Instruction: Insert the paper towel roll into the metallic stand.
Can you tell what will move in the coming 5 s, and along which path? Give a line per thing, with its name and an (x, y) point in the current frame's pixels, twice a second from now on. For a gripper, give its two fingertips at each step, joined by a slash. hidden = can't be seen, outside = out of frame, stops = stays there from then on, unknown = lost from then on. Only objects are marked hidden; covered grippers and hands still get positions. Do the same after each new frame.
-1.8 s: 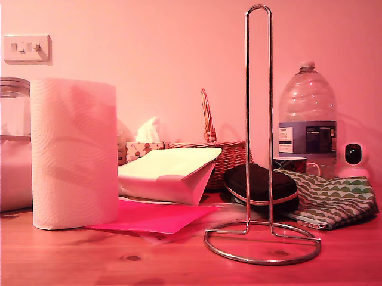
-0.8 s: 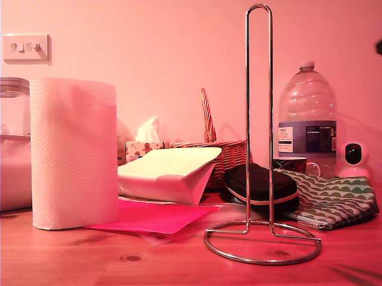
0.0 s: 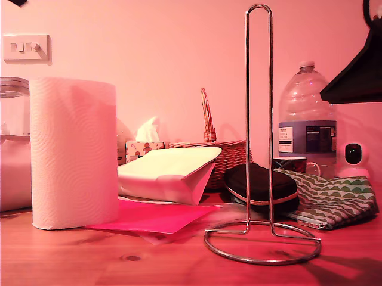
white paper towel roll: (74, 154) (74, 154) (74, 154) (74, 154) (74, 154) (73, 153) (72, 151) (70, 149) (67, 151) (63, 152) (60, 153)
left gripper: (22, 5)/(19, 3) (47, 32)/(44, 30) (66, 44)/(62, 42) (75, 60)/(69, 58) (75, 84)/(65, 81) (79, 98)/(66, 94) (77, 94)/(65, 92) (75, 92)/(64, 90) (78, 98)/(65, 95) (80, 104)/(67, 100) (78, 107)/(69, 104)

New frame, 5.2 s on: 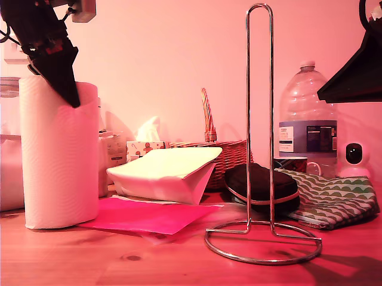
white paper towel roll: (59, 153) (64, 122) (75, 103) (75, 99) (75, 99) (84, 89) (94, 78) (103, 70) (112, 64) (126, 44) (145, 15)
metal wire towel stand: (261, 155) (261, 155) (261, 155) (261, 155) (261, 155) (254, 155) (247, 155) (232, 156) (210, 158) (199, 159) (199, 159)
left gripper: (76, 107)/(70, 104) (79, 77)/(73, 75) (89, 59)/(83, 58) (89, 56)/(83, 55) (90, 56)/(84, 55) (97, 46)/(91, 45) (104, 36)/(98, 35) (112, 26)/(106, 25) (121, 16)/(115, 16) outside outside
right gripper: (318, 95)/(326, 100) (303, 107)/(311, 112) (285, 132)/(295, 136) (271, 159)/(279, 162) (261, 188)/(269, 187) (254, 193)/(260, 192) (247, 199)/(251, 198) (232, 203)/(235, 202) (211, 207)/(214, 205) (200, 209)/(203, 207) (200, 210)/(203, 208)

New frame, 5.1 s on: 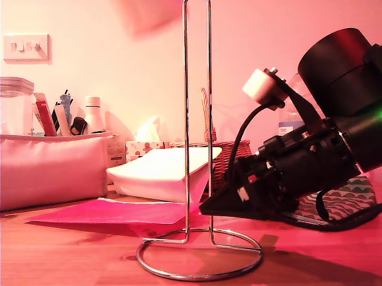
white paper towel roll: (149, 9) (158, 3) (166, 2) (169, 2) (176, 4) (185, 9) (186, 12) (186, 14) (182, 18) (192, 19) (197, 20)
metal wire towel stand: (199, 159) (189, 158) (198, 156) (202, 156) (202, 156) (202, 155) (202, 153) (202, 151) (204, 146) (207, 153) (208, 157)
right gripper: (200, 210)/(203, 208) (189, 215)/(192, 213) (200, 215)/(203, 213) (202, 215)/(205, 213) (202, 216)/(205, 214) (202, 217)/(205, 215) (203, 216)/(206, 214) (204, 216)/(207, 214) (210, 213)/(213, 211) (212, 220)/(215, 217) (214, 232)/(217, 229)

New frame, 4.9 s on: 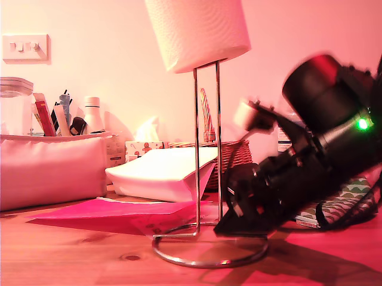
white paper towel roll: (197, 20) (196, 20) (196, 20) (195, 20) (195, 20) (194, 20) (192, 21) (192, 21) (196, 22) (200, 23) (203, 29)
right gripper: (215, 232)/(218, 229) (213, 235)/(216, 232) (210, 239)/(214, 235) (209, 241)/(213, 236) (210, 241)/(214, 235) (211, 239)/(217, 230) (208, 221)/(219, 211) (212, 179)/(227, 173) (237, 126)/(248, 124) (262, 73)/(270, 75) (278, 41)/(283, 45)

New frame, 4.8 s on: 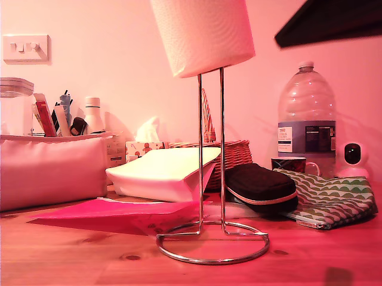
white paper towel roll: (202, 24) (206, 36) (210, 48) (221, 79) (236, 133) (229, 153) stops
metal wire towel stand: (212, 154) (217, 154) (222, 154) (227, 155) stops
left gripper: outside outside outside outside outside outside outside outside outside (107, 29)/(104, 26) (50, 45)/(47, 43)
right gripper: (277, 42)/(282, 45) (279, 40)/(284, 44) (281, 39)/(286, 43) (284, 39)/(289, 44) (286, 42)/(292, 48) (293, 42)/(298, 47) (324, 42)/(328, 46) (365, 36)/(368, 40) outside outside outside

